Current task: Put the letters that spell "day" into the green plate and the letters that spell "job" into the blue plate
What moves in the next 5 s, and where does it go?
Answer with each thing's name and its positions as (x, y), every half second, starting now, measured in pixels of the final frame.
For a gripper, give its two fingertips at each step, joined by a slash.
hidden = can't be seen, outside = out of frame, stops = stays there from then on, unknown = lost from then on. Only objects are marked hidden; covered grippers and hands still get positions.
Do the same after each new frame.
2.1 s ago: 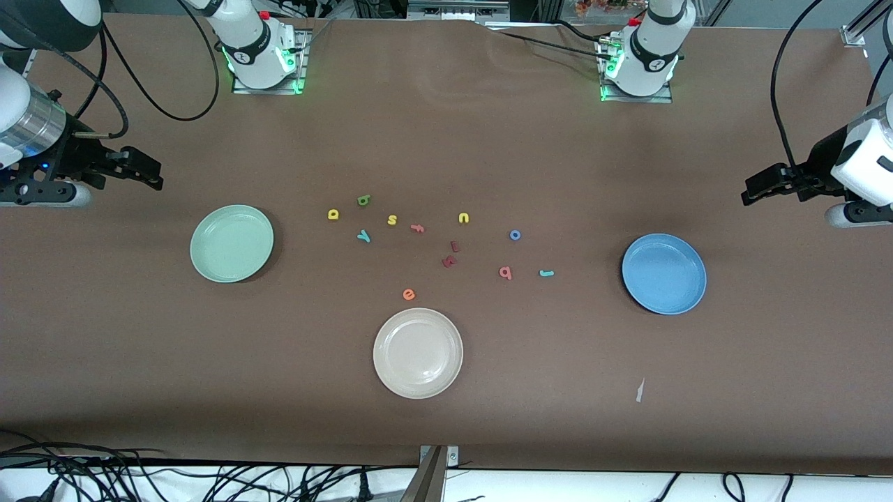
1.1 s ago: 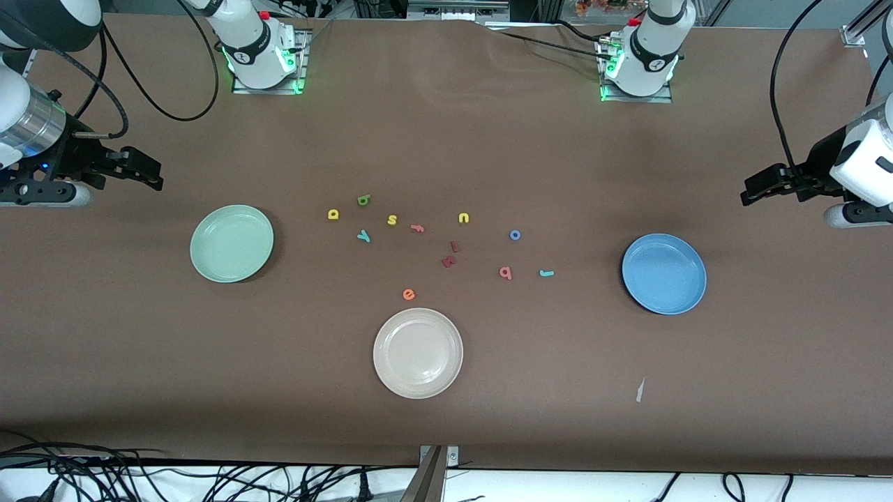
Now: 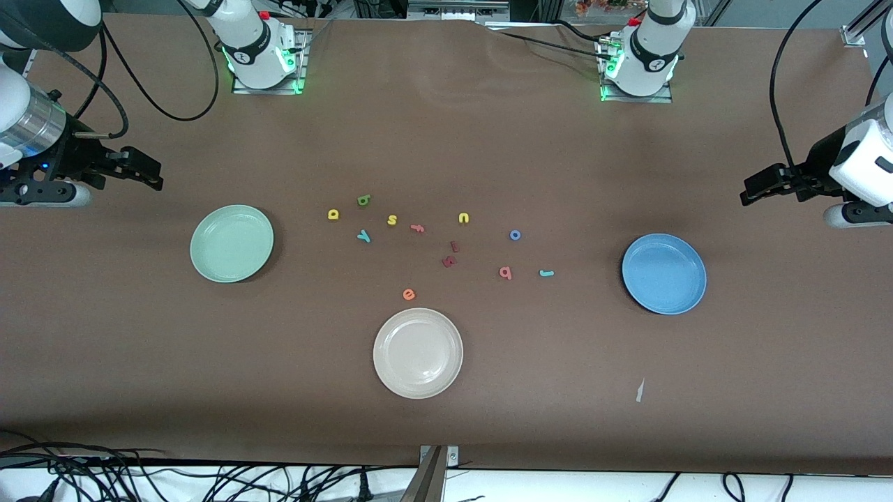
robot's left gripper: (744, 200)/(795, 196) (744, 200)/(795, 196) (743, 200)/(795, 196) (743, 200)/(795, 196) (743, 200)/(795, 196) (743, 200)/(795, 196) (743, 200)/(795, 196) (743, 200)/(795, 196) (743, 200)/(795, 196) (748, 203)/(799, 200) (722, 242)/(771, 238)
robot's right gripper: (106, 185)/(159, 186) (106, 185)/(159, 186) (106, 185)/(159, 186) (106, 185)/(159, 186) (106, 185)/(159, 186) (106, 185)/(159, 186) (106, 185)/(159, 186) (106, 185)/(159, 186) (106, 185)/(159, 186) (108, 186)/(160, 187) (150, 196)/(200, 195)

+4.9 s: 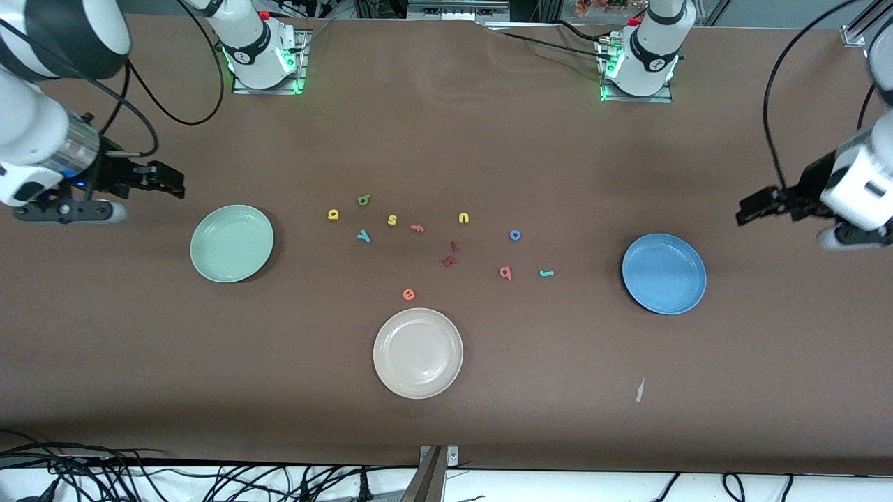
yellow letter d: (332, 215) (332, 215) (332, 215) (332, 215) (332, 215) (332, 215) (332, 215) (332, 215) (324, 214) (296, 219) (268, 223)
robot's left gripper: (740, 217)/(791, 213) (643, 259)/(688, 262) (532, 284)/(572, 281) (495, 275)/(531, 271) (488, 273)/(516, 270) (495, 277)/(507, 275) (511, 274)/(521, 273) (598, 280)/(610, 282) (653, 281)/(664, 283) (657, 273)/(680, 278) (595, 260)/(633, 266)
robot's right gripper: (129, 194)/(180, 193) (212, 192)/(259, 191) (260, 191)/(301, 192) (297, 188)/(328, 197) (311, 198)/(336, 207) (318, 205)/(340, 214) (320, 206)/(341, 215) (326, 210)/(338, 215) (324, 208)/(333, 211) (263, 212)/(273, 213) (242, 225)/(257, 226)

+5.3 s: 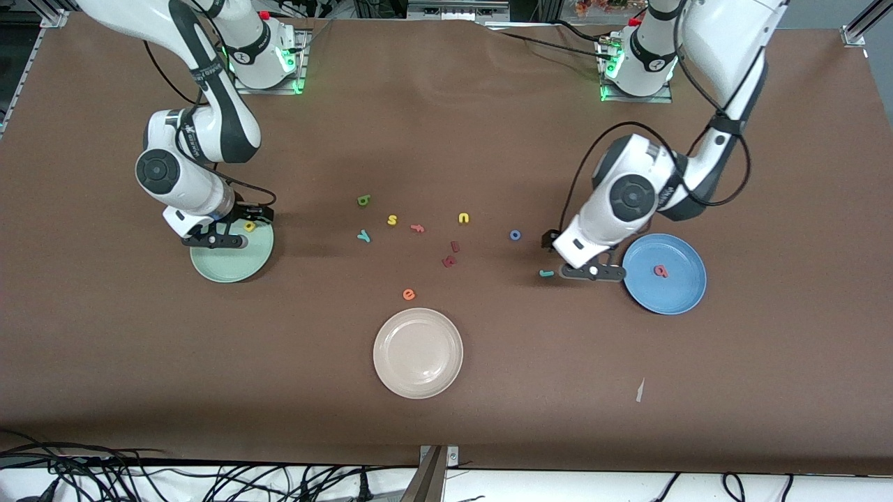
green letter a: (364, 201) (364, 201) (364, 201) (364, 201) (364, 201) hidden hidden hidden hidden (230, 230) (231, 233)
blue letter o: (515, 234) hidden hidden hidden hidden hidden hidden hidden hidden (653, 294) (653, 294)
robot's left gripper: (551, 248)/(588, 250) (505, 238)/(541, 236) (502, 237)/(532, 235) (504, 235)/(523, 233) (507, 235)/(518, 234) (515, 240)/(525, 239) (585, 256)/(597, 257) (648, 265)/(660, 269) (635, 265)/(669, 276) (556, 272)/(594, 276) (519, 274)/(556, 275)
robot's right gripper: (236, 219)/(268, 220) (285, 194)/(321, 204) (334, 180)/(362, 195) (353, 183)/(372, 197) (355, 185)/(374, 199) (351, 191)/(368, 204) (352, 192)/(367, 203) (357, 195)/(365, 201) (319, 200)/(329, 205) (240, 221)/(252, 224) (213, 228)/(241, 231)

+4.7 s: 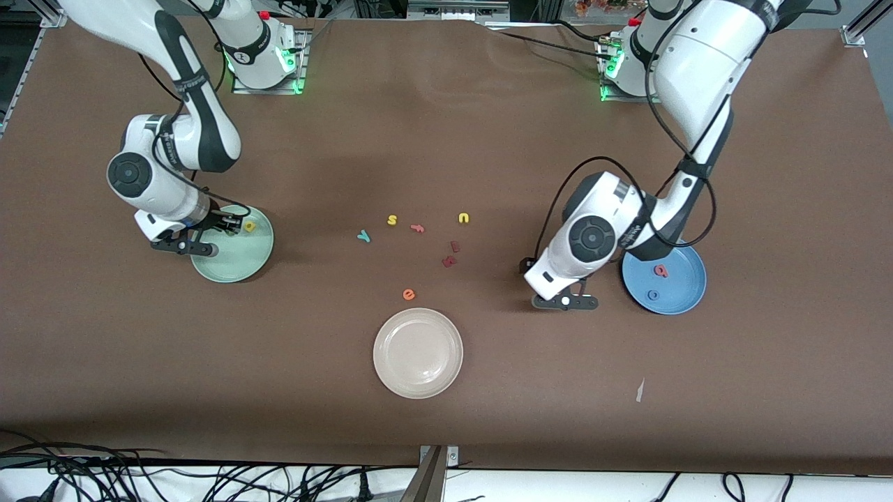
robot's left gripper: (532, 272)/(570, 274) (521, 273)/(556, 274) (526, 274)/(559, 268) (529, 272)/(556, 266) (530, 272)/(550, 268) (531, 273)/(549, 269) (534, 274)/(550, 270) (537, 275)/(550, 272) (546, 281)/(559, 278) (584, 283)/(598, 282) (647, 275)/(661, 277)
robot's right gripper: (222, 228)/(236, 230) (225, 221)/(261, 224) (295, 197)/(331, 201) (320, 199)/(352, 206) (339, 211)/(364, 227) (346, 220)/(368, 234) (350, 225)/(371, 240) (353, 227)/(370, 239) (357, 230)/(367, 237) (347, 224)/(358, 231) (269, 232)/(283, 236)

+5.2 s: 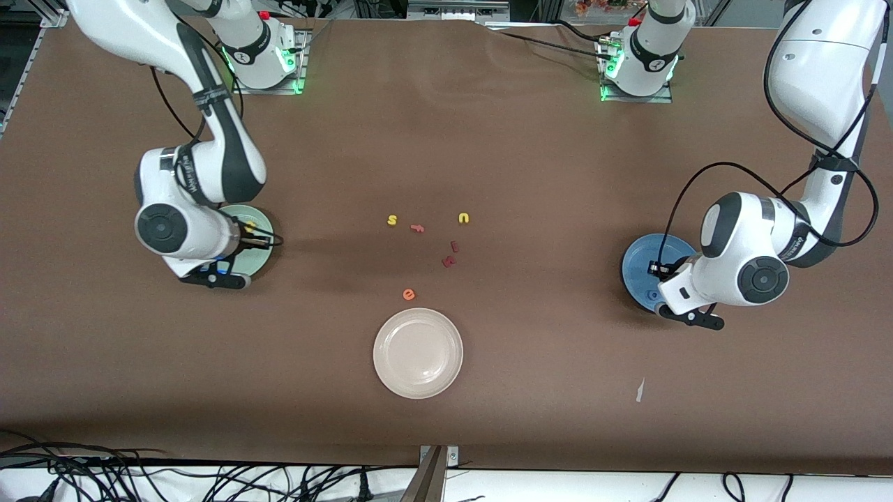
robot's left gripper: (655, 272)/(671, 275) (662, 268)/(700, 278) (667, 267)/(707, 277) (677, 262)/(719, 272) (695, 256)/(741, 262) (697, 258)/(744, 263) (715, 258)/(764, 262) (718, 243)/(768, 248) (733, 228)/(788, 228) (720, 202)/(776, 204) (736, 183)/(793, 187)
robot's right gripper: (245, 240)/(259, 242) (231, 250)/(252, 251) (216, 246)/(255, 247) (195, 238)/(240, 239) (114, 184)/(165, 186) (113, 179)/(164, 181) (90, 177)/(141, 181) stops

